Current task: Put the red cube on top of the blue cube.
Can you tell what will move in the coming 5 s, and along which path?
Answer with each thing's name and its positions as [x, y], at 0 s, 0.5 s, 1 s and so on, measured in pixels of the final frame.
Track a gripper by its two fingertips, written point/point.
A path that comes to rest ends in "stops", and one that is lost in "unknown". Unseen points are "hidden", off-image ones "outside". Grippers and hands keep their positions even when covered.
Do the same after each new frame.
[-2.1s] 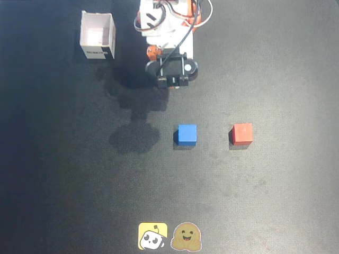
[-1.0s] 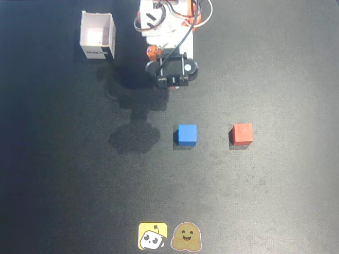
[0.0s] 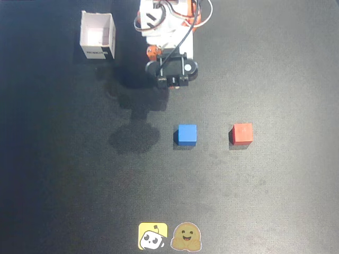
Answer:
red cube: [242, 134] [242, 134] [242, 134] hidden hidden hidden hidden [242, 134] [236, 131] [227, 125] [216, 120]
gripper: [174, 87]/[174, 87] [174, 87]/[174, 87] [174, 87]/[174, 87] [184, 101]/[178, 102] [226, 120]/[202, 125] [253, 129]/[229, 135] [260, 133]/[235, 139] [256, 136]/[236, 139] [248, 135]/[234, 136] [239, 130]/[225, 131] [233, 132]/[218, 133]

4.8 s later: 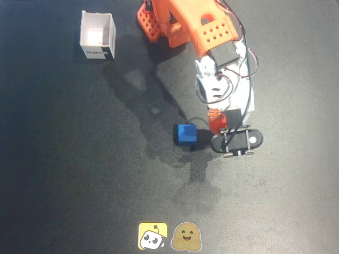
red cube: [222, 122] [207, 118] [192, 113] [180, 116] [177, 118] [180, 124] [183, 127] [184, 128] [185, 129] [187, 130] hidden
gripper: [236, 129]/[221, 131] [227, 131]/[212, 132] [207, 129]/[192, 130] [194, 129]/[180, 128] [194, 130]/[179, 129] [194, 132]/[180, 131] [196, 134]/[182, 134] [197, 135]/[182, 135] [197, 135]/[182, 135] [197, 134]/[172, 135] [197, 127]/[169, 128]

